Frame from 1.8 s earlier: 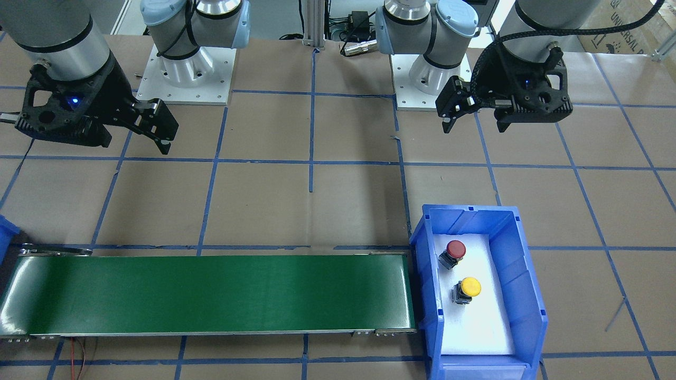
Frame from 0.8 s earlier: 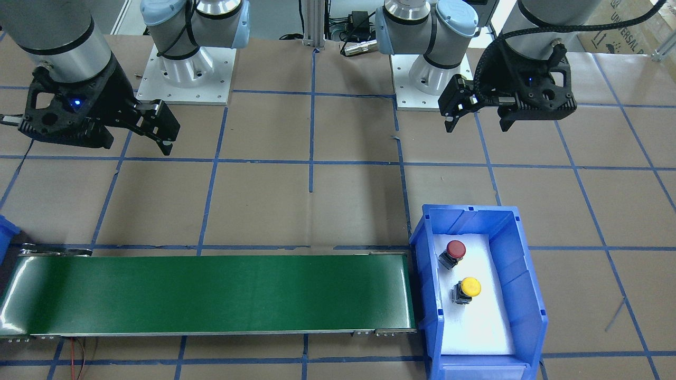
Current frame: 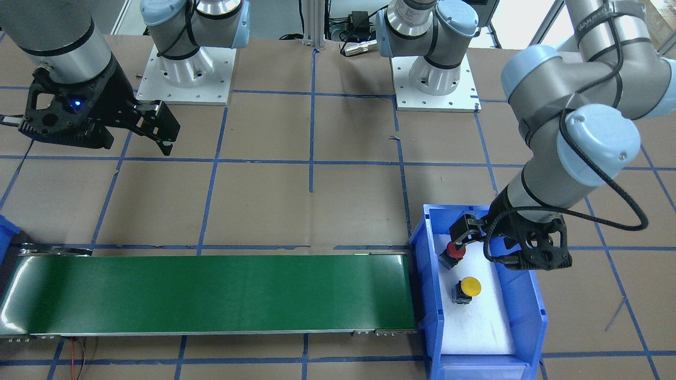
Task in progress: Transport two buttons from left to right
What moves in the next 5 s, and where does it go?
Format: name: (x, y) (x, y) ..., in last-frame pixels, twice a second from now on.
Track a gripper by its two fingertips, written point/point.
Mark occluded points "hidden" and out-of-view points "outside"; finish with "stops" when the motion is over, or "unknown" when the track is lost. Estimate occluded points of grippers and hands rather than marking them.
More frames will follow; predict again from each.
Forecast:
red push button: (453, 253) (453, 253) (453, 253) (453, 253) (452, 253) (454, 252) (456, 252) (451, 247) (438, 244) (402, 262) (383, 275)
robot's left gripper: (503, 243)/(458, 245) (494, 259)/(456, 265) (484, 250)/(449, 260) (475, 246)/(442, 258) (471, 243)/(441, 259) (464, 245)/(445, 256) (462, 246)/(450, 253) (473, 236)/(460, 242) (442, 238)/(431, 247) (402, 257)/(392, 269) (384, 269)/(375, 282)

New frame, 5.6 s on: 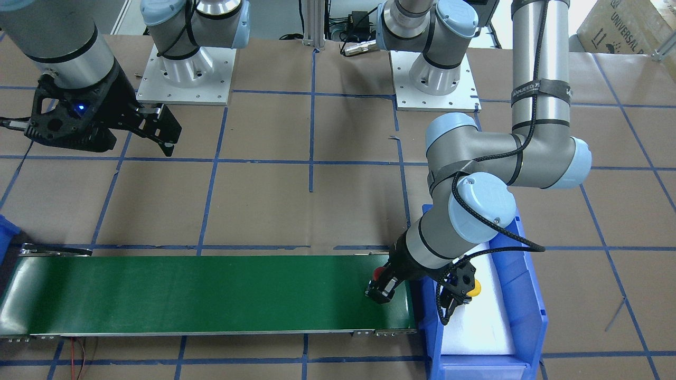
red push button: (379, 284) (372, 285) (364, 286) (357, 287) (349, 287) (342, 287) (335, 287) (328, 287) (321, 287) (314, 287) (307, 287)
yellow push button: (467, 290) hidden hidden (467, 290) (467, 290) (467, 290) (467, 290) (467, 290) (467, 290) (470, 290) (478, 279)
robot's left gripper: (382, 275)/(374, 289) (385, 269)/(371, 293) (417, 268)/(389, 297) (468, 272)/(435, 288) (500, 275)/(459, 280) (510, 273)/(469, 268) (501, 274)/(462, 265) (497, 288)/(458, 278) (493, 296)/(455, 288) (482, 295)/(457, 290) (484, 284)/(467, 281)

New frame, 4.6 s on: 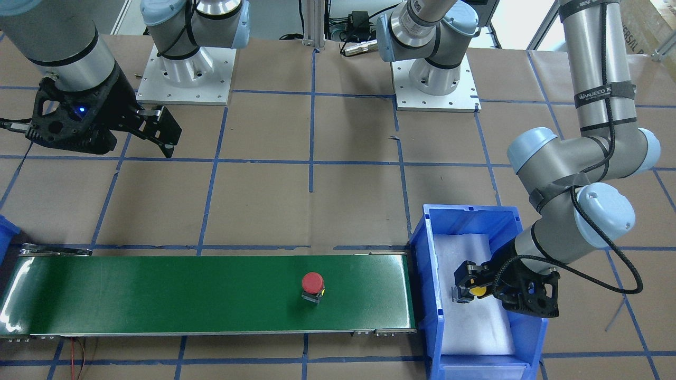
red push button: (313, 287) (305, 287) (298, 287) (290, 287) (285, 287) (280, 287) (270, 288) (260, 288) (253, 288) (247, 288) (240, 288)
yellow push button: (471, 290) (480, 275) (443, 274) (401, 275) (383, 281) (378, 288) (367, 288) (356, 288) (347, 288) (341, 288) (334, 288)
robot's left gripper: (479, 294)/(459, 290) (487, 278)/(470, 275) (454, 264)/(435, 264) (401, 266)/(382, 266) (386, 291)/(369, 291) (392, 290)/(358, 289) (425, 252)/(378, 250) (491, 161)/(443, 162) (482, 118)/(433, 117) (485, 118)/(436, 117) (503, 118)/(453, 119)
robot's right gripper: (169, 152)/(117, 145) (168, 152)/(116, 146) (165, 152)/(113, 145) (168, 148)/(114, 141) (169, 147)/(116, 141) (169, 147)/(116, 141) (170, 147)/(117, 141) (169, 146)/(116, 140) (170, 149)/(117, 143) (179, 177)/(127, 172) (187, 188)/(137, 187)

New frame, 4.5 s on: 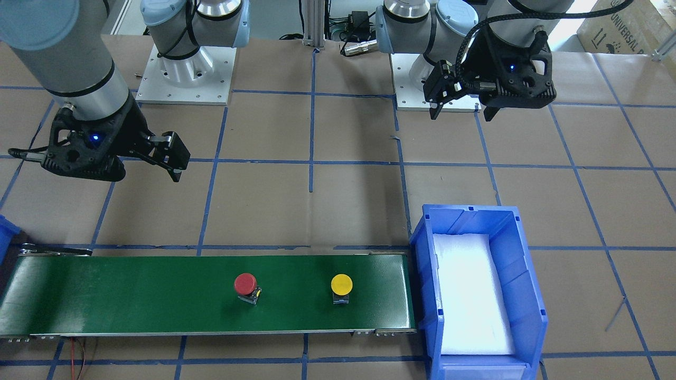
red push button: (247, 288) (240, 288) (233, 288) (225, 288) (218, 288) (210, 288) (202, 288) (194, 288) (188, 288) (181, 288) (174, 288)
yellow push button: (341, 288) (334, 288) (327, 288) (319, 288) (312, 289) (304, 289) (296, 289) (288, 289) (282, 289) (275, 289) (268, 289)
robot's left gripper: (485, 118)/(435, 117) (503, 118)/(452, 119) stops
robot's right gripper: (178, 177)/(126, 172) (187, 188)/(137, 186) (189, 199)/(139, 196) (163, 221)/(112, 226) (96, 244)/(44, 266) (79, 255)/(36, 290) (71, 253)/(41, 297) (69, 253)/(47, 298) (65, 256)/(42, 301) (77, 252)/(55, 297) (82, 247)/(61, 290)

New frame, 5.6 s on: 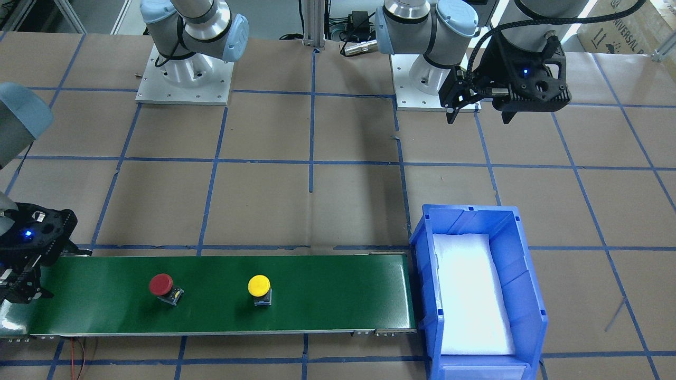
red push button: (165, 288) (157, 289) (150, 289) (143, 289) (135, 289) (129, 289) (123, 289) (117, 289) (109, 289) (100, 289) (93, 290)
yellow push button: (260, 289) (252, 290) (245, 290) (238, 290) (230, 290) (224, 290) (219, 290) (213, 290) (204, 290) (196, 290) (188, 290)
robot's right gripper: (73, 250)/(50, 294) (73, 251)/(49, 295) (72, 252)/(48, 295) (72, 253)/(47, 297) (73, 260)/(49, 304) (86, 263)/(70, 307) (85, 263)/(67, 309) (94, 255)/(78, 300) (95, 258)/(78, 302) stops

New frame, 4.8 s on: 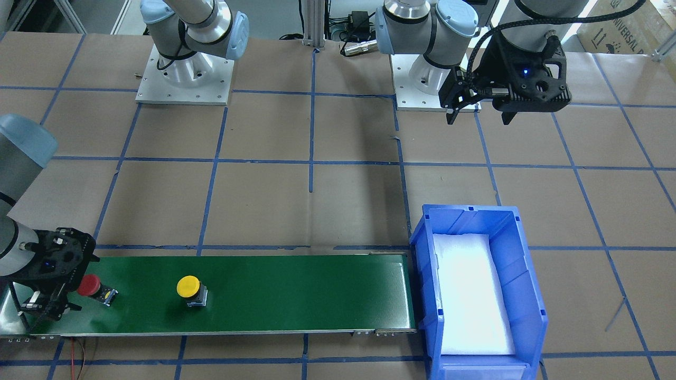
red push button: (96, 289) (90, 290) (83, 289) (75, 288) hidden hidden hidden hidden hidden hidden hidden
yellow push button: (191, 290) (184, 290) (178, 291) (173, 291) (167, 291) (160, 291) (152, 291) (144, 291) (139, 291) (132, 291) (124, 291)
robot's right gripper: (96, 261)/(79, 305) (100, 262)/(82, 307) (100, 265)/(83, 307) (84, 280)/(77, 297) outside outside outside outside outside outside outside

